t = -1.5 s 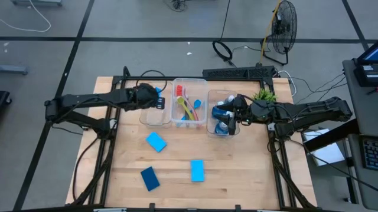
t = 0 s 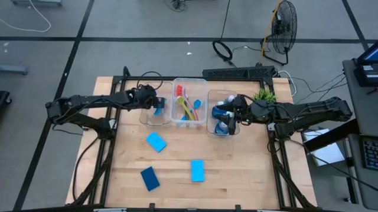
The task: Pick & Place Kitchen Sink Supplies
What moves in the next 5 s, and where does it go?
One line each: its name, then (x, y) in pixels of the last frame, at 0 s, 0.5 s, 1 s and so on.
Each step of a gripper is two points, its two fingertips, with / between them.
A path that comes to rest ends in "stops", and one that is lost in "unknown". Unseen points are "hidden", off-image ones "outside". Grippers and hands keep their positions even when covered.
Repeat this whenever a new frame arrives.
blue sponge: (156, 141) (156, 141) (156, 141) (156, 141) (156, 141) (156, 141) (156, 141) (154, 143) (149, 145) (140, 149) (146, 156)
robot's left gripper: (155, 101)/(160, 102) (158, 99)/(164, 100) (159, 124)/(161, 124) (154, 146)/(157, 146) (150, 145)/(154, 144) (148, 145)/(157, 141) (148, 146)/(156, 143) (148, 147)/(149, 146) (143, 150)/(143, 150) (129, 150)/(129, 150) (145, 158)/(145, 158)

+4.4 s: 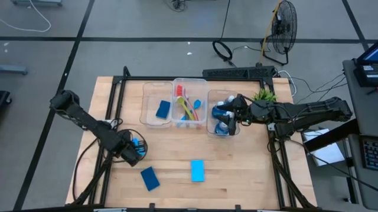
blue sponge: (139, 147) (142, 155) (162, 159) (157, 162) (157, 147) (160, 127) (163, 108) (159, 101) (155, 98) stops
robot's left gripper: (130, 150)/(130, 150) (138, 155)/(138, 156) (162, 159)/(162, 159) (163, 159)/(163, 159) (142, 168)/(142, 168) (170, 133)/(170, 133) (165, 109)/(165, 109) (160, 102)/(160, 102) (153, 99)/(153, 99) stops

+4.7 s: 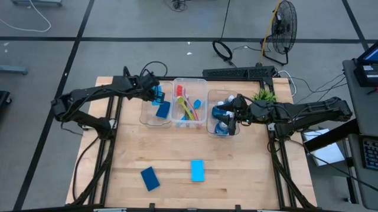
robot's left gripper: (154, 96)/(154, 96) (154, 100)/(154, 100) (157, 102)/(157, 102) (155, 102)/(158, 102) (154, 99)/(161, 100) (154, 112)/(159, 113) (152, 137)/(156, 136) (144, 159)/(152, 157) (138, 175)/(147, 173) (143, 180)/(152, 178) (143, 176)/(148, 176)

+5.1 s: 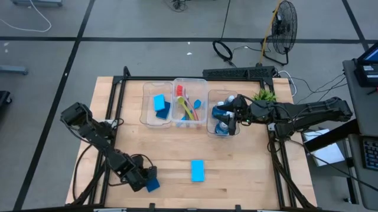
blue sponge: (150, 180) (154, 161) (154, 143) (142, 144) (127, 159) (115, 168) (130, 140) (144, 107) (146, 90) (155, 94) (159, 98)
robot's left gripper: (143, 176)/(146, 176) (147, 163)/(147, 163) (151, 142)/(151, 142) (138, 141)/(138, 141) (127, 154)/(127, 154) (107, 168)/(107, 168) (136, 132)/(136, 132) (140, 107)/(140, 107) (140, 89)/(140, 89) (154, 95)/(154, 95) (152, 95)/(152, 95)

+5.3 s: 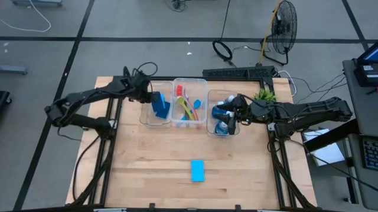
robot's left gripper: (153, 100)/(153, 100) (155, 99)/(155, 99) (152, 95)/(157, 96) (156, 96)/(159, 96) (165, 110)/(167, 112) (177, 132)/(179, 135) (184, 153)/(187, 156) (187, 163)/(191, 166) (189, 161)/(194, 163) (193, 164)/(200, 165) (192, 168)/(199, 168)

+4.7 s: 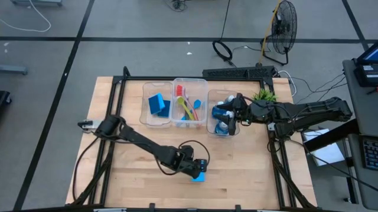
blue sponge: (197, 171) (197, 170) (188, 168) (186, 167) (185, 168) (185, 168) (185, 168) (185, 168) (184, 167) (181, 165) (173, 161)
robot's left gripper: (193, 166)/(201, 166) (191, 166)/(198, 166) (178, 164)/(186, 164) (177, 157)/(185, 157) (176, 162)/(184, 162) (177, 166)/(184, 166) (177, 166)/(185, 165) (177, 166)/(185, 165) (179, 165)/(182, 165) (177, 161)/(177, 161) (172, 160)/(172, 160)

